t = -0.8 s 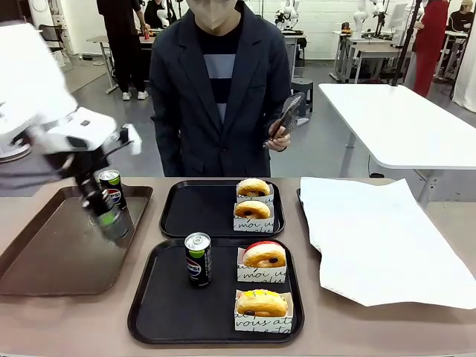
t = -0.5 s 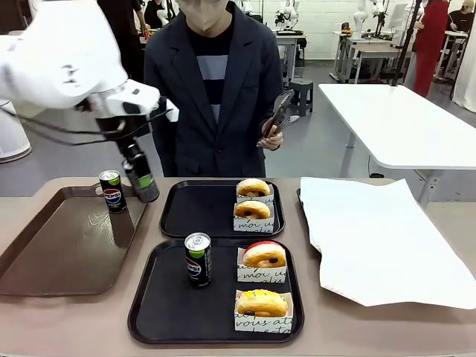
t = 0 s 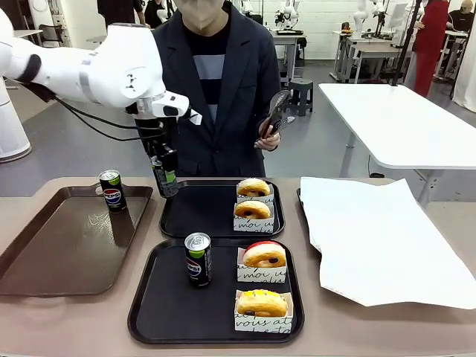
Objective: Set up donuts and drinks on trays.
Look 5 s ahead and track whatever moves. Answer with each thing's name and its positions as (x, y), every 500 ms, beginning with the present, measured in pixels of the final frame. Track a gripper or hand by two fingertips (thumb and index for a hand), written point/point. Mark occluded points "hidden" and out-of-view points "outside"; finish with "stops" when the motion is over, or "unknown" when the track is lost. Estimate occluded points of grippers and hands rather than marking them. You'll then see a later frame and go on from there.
Pepsi can: (164, 176) (173, 187) (174, 193) stops
serving tongs: (275, 119) (281, 126) (286, 130) (290, 133) (290, 133) (290, 132) (289, 132) (287, 131) (286, 131) stops
hand on the right: (261, 132)/(265, 137) (268, 136)/(272, 141) (273, 138)/(277, 144) (277, 139)/(280, 145) (277, 139)/(280, 146) (276, 139)/(280, 146) (276, 139)/(280, 146) (275, 138)/(279, 145) stops
robot's left gripper: (170, 179)/(160, 170) (180, 191)/(171, 183) (181, 200)/(171, 191) (185, 192)/(170, 179) (180, 187)/(159, 173) (168, 193)/(145, 178) (174, 191)/(151, 177) (161, 185)/(137, 173) (97, 196)/(72, 191) (67, 167)/(56, 183) (15, 168)/(23, 193)

